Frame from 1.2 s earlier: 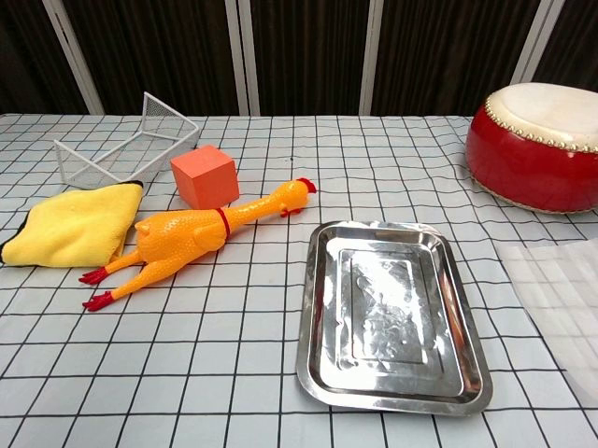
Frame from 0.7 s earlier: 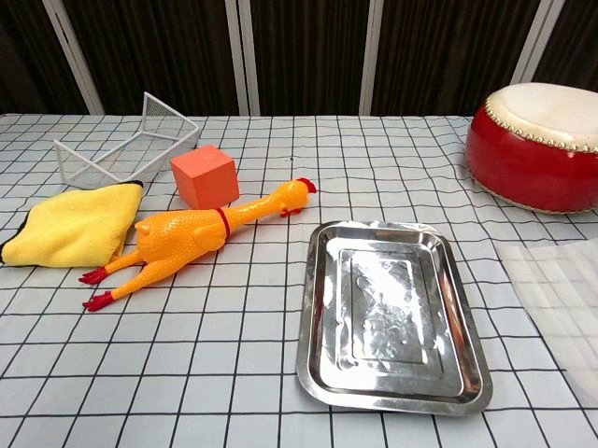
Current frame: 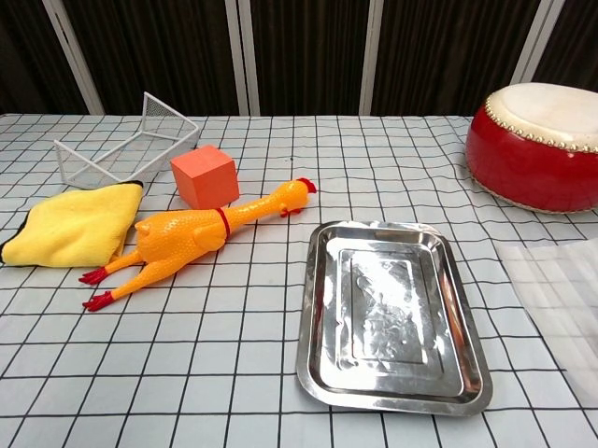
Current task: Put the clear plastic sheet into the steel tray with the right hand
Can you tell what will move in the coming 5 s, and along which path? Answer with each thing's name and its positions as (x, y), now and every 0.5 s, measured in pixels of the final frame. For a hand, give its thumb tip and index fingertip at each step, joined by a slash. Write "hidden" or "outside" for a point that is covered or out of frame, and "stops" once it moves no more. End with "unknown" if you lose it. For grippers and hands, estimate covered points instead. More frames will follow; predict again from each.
translucent plastic sheet: (591, 313) (591, 313) (591, 312) (591, 311) (591, 310) (589, 307) (587, 302) (582, 292) (575, 277) (582, 249) (515, 237)

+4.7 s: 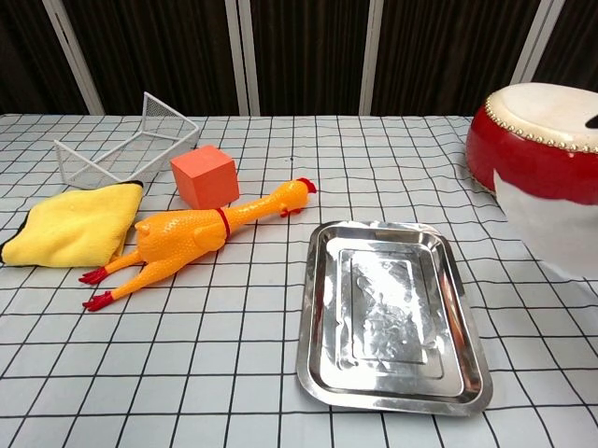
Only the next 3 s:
translucent plastic sheet: (572, 229) (477, 242) (443, 285) (399, 279) (383, 280) (372, 300) (363, 312)
right robot hand: outside (521, 201)/(520, 191) (513, 286)/(509, 279) (459, 294)/(456, 286) (443, 298)/(435, 294) (451, 303)/(426, 283) (514, 285)/(473, 245)

